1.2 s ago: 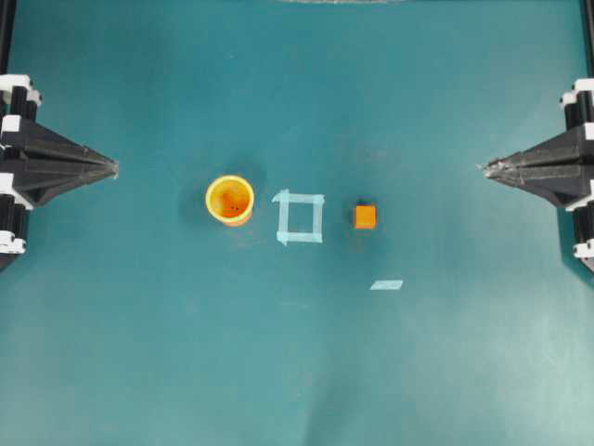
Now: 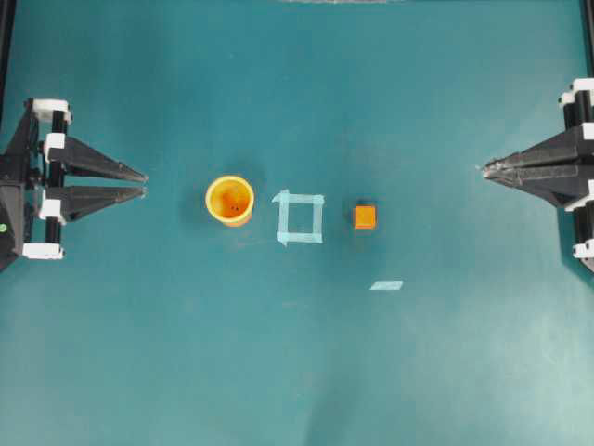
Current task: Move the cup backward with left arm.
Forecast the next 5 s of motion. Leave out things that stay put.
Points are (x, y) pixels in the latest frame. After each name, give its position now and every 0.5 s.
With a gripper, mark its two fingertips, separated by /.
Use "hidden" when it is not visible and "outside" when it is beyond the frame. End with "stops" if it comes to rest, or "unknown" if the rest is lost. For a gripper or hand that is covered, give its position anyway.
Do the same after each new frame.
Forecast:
orange cup: (230, 201) (230, 201) (230, 201) (230, 201) (232, 201) (234, 200) (238, 190) (243, 148) (244, 98) (245, 51) (240, 24)
robot's left gripper: (141, 169)/(141, 194) (157, 149)/(156, 214) (179, 149)/(182, 209) (210, 164)/(213, 220) (240, 173)/(242, 229) (248, 181)/(249, 229) (252, 170)/(255, 214) (253, 129)/(263, 170) (255, 77)/(271, 115) (254, 34)/(274, 70) (242, 12)/(264, 45)

